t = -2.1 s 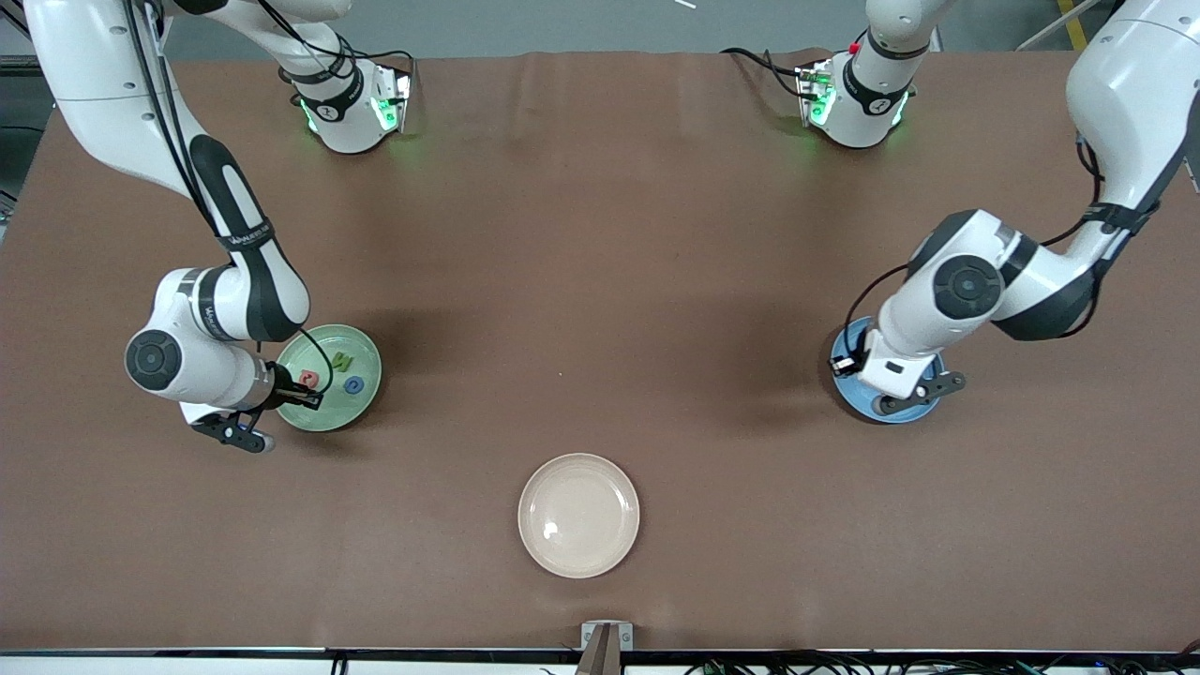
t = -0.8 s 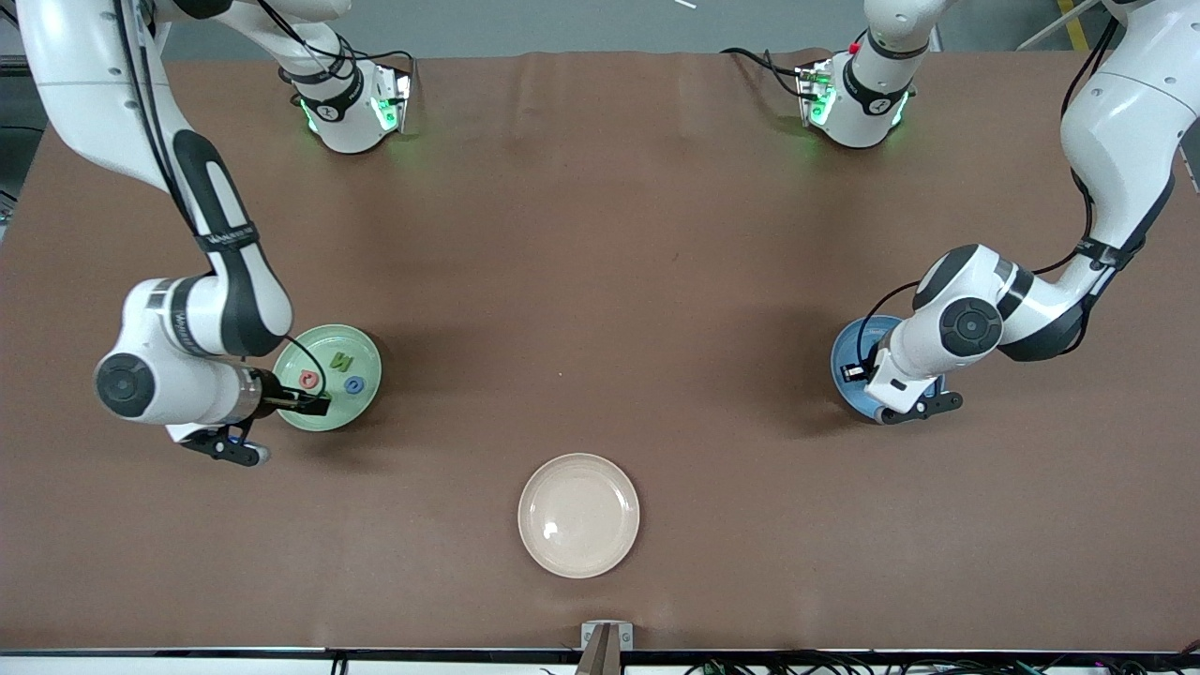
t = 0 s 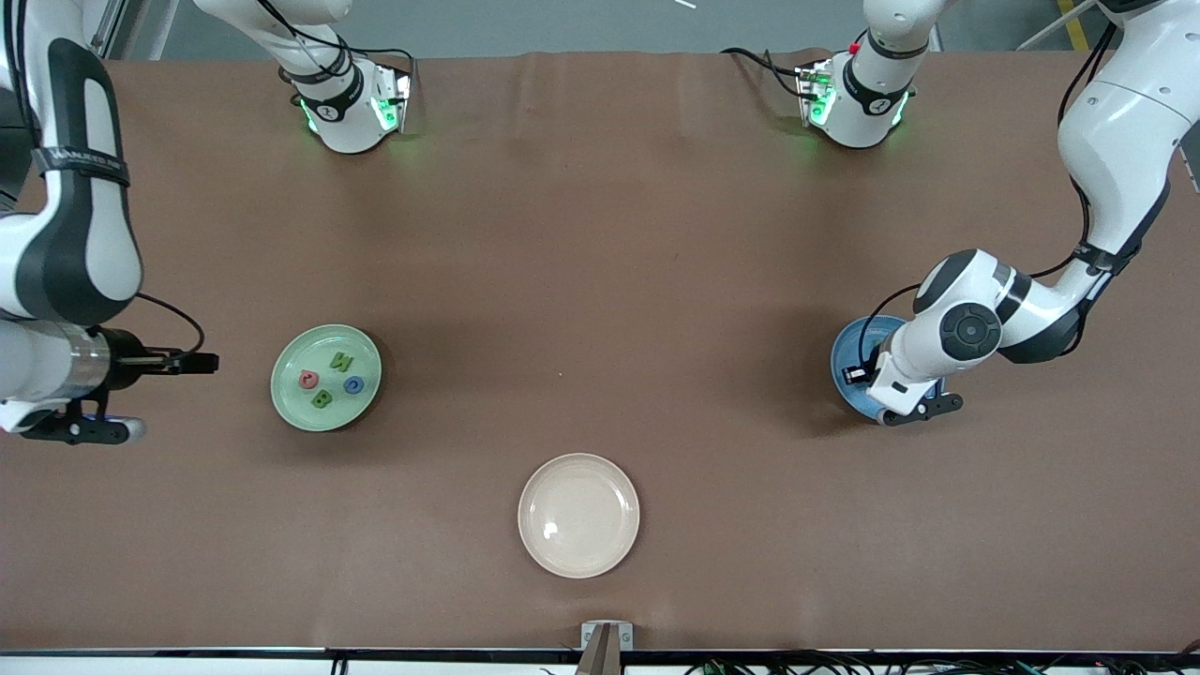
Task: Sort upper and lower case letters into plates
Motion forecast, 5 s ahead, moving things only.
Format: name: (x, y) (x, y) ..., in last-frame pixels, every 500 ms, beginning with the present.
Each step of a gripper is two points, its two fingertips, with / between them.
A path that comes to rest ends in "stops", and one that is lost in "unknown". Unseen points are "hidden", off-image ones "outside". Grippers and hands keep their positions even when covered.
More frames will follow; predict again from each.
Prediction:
robot's left gripper: (856, 379)/(875, 374) (859, 398)/(907, 384) (880, 400)/(930, 384) (882, 402)/(934, 389) (860, 397)/(913, 387) (867, 389)/(923, 382) (900, 378)/(957, 371) (975, 310)/(1043, 305) (1046, 249)/(1124, 247) (1086, 228)/(1171, 225) (1082, 237)/(1166, 235)
robot's right gripper: (153, 359)/(213, 362) (141, 349)/(204, 356) (127, 347)/(194, 355) (129, 351)/(196, 356) (116, 343)/(182, 344) (150, 334)/(218, 333) (128, 303)/(198, 302) (118, 263)/(190, 262) (126, 262)/(197, 261) (129, 253)/(200, 252) (95, 251)/(167, 250)

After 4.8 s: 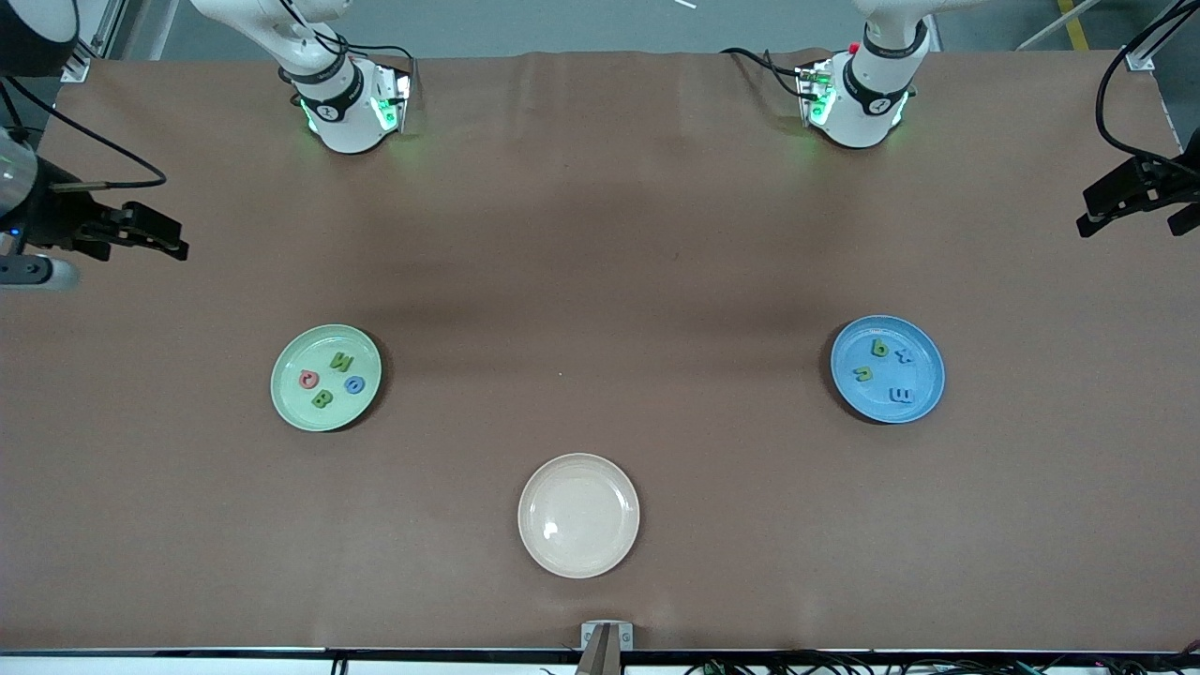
robot's left gripper: (1083, 231)/(1167, 229) (1077, 237)/(1161, 236) (1077, 237)/(1160, 236) (1074, 237)/(1157, 237) (1075, 237)/(1158, 237) (1077, 237)/(1160, 237) (1070, 240)/(1153, 240) stops
robot's right gripper: (113, 254)/(185, 253) (77, 237)/(152, 236) (81, 235)/(156, 234) (90, 237)/(164, 234) (97, 239)/(171, 237) (95, 244)/(168, 241) (97, 244)/(170, 242) (100, 240)/(172, 238) (91, 243)/(165, 240) stops

